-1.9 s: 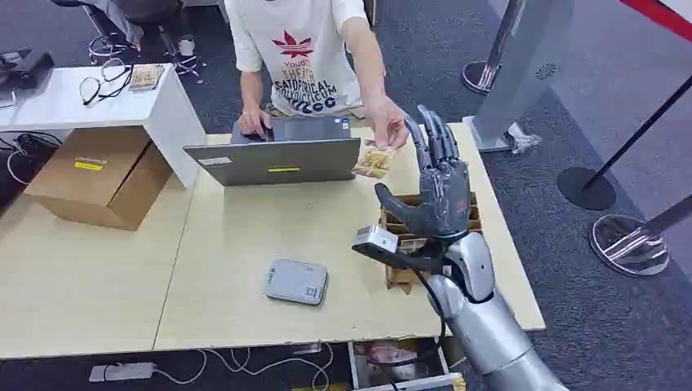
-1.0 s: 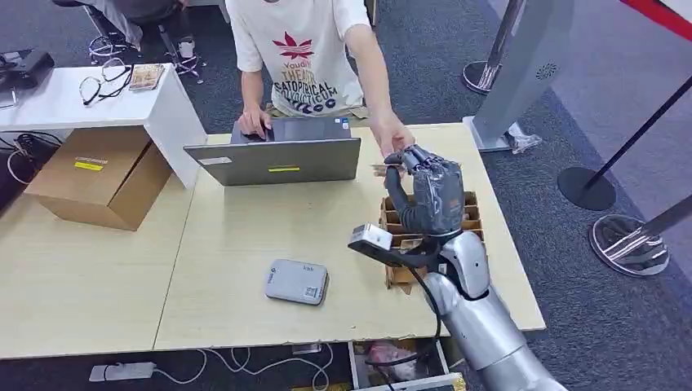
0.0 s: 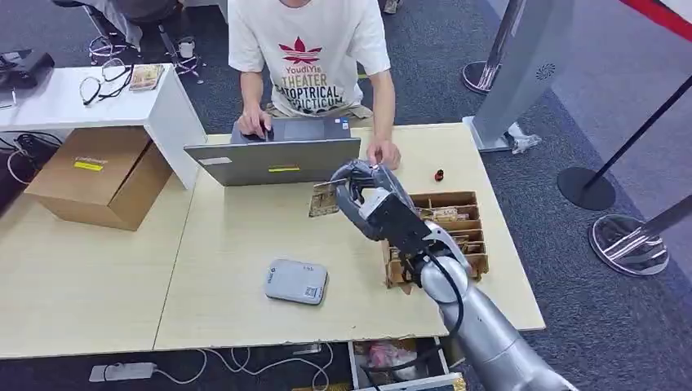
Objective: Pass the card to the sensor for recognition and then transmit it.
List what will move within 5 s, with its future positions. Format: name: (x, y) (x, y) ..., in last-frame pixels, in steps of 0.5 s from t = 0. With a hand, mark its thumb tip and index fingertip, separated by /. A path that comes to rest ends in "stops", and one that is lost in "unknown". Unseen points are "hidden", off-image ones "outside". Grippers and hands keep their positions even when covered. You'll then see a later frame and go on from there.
tan printed card: (327, 199) (309, 231) (292, 264) (281, 286) (294, 290) (304, 293) (310, 297) (308, 292) (294, 274) (282, 228) (292, 155)
robot hand: (341, 189)/(332, 179) (321, 221)/(312, 213) (302, 253)/(293, 246) (285, 273)/(278, 268) (294, 277)/(288, 271) (301, 280)/(296, 273) (305, 283)/(300, 277) (303, 278)/(298, 272) (292, 261)/(287, 254) (284, 212)/(278, 203) (303, 139)/(297, 128)
human hand on the right: (372, 164)/(382, 167) (372, 165)/(380, 168) (372, 167)/(379, 169) (369, 165)/(375, 168) (367, 165)/(374, 168) (367, 165)/(373, 170) (367, 165)/(372, 173) (367, 165)/(372, 172) (367, 165)/(373, 170) (367, 156)/(373, 161) (366, 117)/(374, 128)

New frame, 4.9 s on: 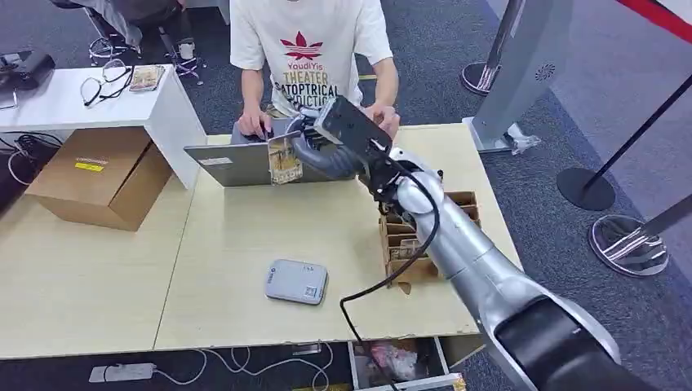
tan printed card: (284, 159) (321, 140) (357, 121) (380, 118) (383, 137) (387, 156) stops
robot hand: (295, 142)/(290, 131) (332, 128)/(327, 116) (369, 114)/(364, 101) (390, 115)/(391, 90) (388, 138)/(404, 86) (385, 161)/(417, 81) (402, 206)/(417, 153) (414, 230)/(421, 190) (422, 240)/(429, 203) (431, 247)/(436, 214) (439, 247)/(443, 215)
human hand on the right: (365, 117)/(374, 127) (368, 120)/(376, 128) (370, 123)/(377, 129) (374, 130)/(380, 134) (378, 142)/(385, 145) (382, 154)/(390, 156) (382, 161)/(390, 160) (382, 163)/(390, 163) stops

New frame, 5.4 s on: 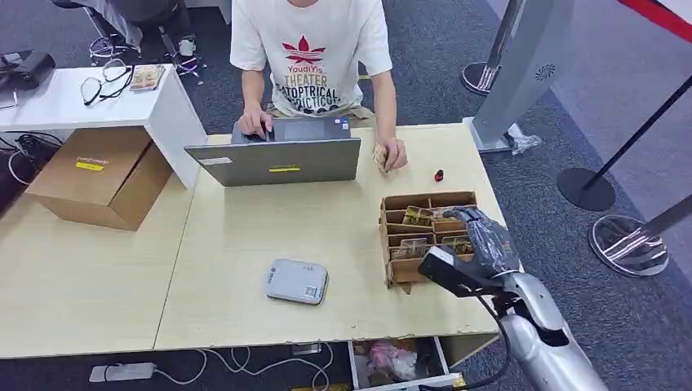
tan printed card: (381, 158) (385, 158) (381, 159) (381, 159) (380, 160) (381, 160) (390, 159) (404, 156) (398, 141) (392, 129) (383, 134)
yellow-green printed card: (455, 246) (455, 246) (456, 247) (459, 248) (461, 244) (463, 221) (460, 188) (448, 151) (414, 130) (386, 116) (381, 129)
wooden compartment organizer: (434, 238) (434, 238) (434, 238) (434, 238) (433, 236) (428, 227) (427, 219) stops
robot hand: (439, 246)/(443, 214) (442, 247)/(447, 219) (448, 250)/(453, 227) (453, 252)/(457, 239) (461, 247)/(464, 235) (465, 223)/(468, 211) (467, 186)/(470, 173) (457, 150)/(460, 138) (420, 130)/(423, 118) (390, 117)/(395, 98) (385, 127)/(401, 79)
human hand on the right: (379, 161)/(387, 168) (382, 163)/(389, 163) (377, 162)/(385, 165) (376, 161)/(384, 166) (376, 160)/(385, 167) (378, 160)/(385, 165) (386, 160)/(395, 157) (396, 156)/(409, 158) (392, 139)/(404, 148) (388, 125)/(398, 139) (380, 123)/(388, 131)

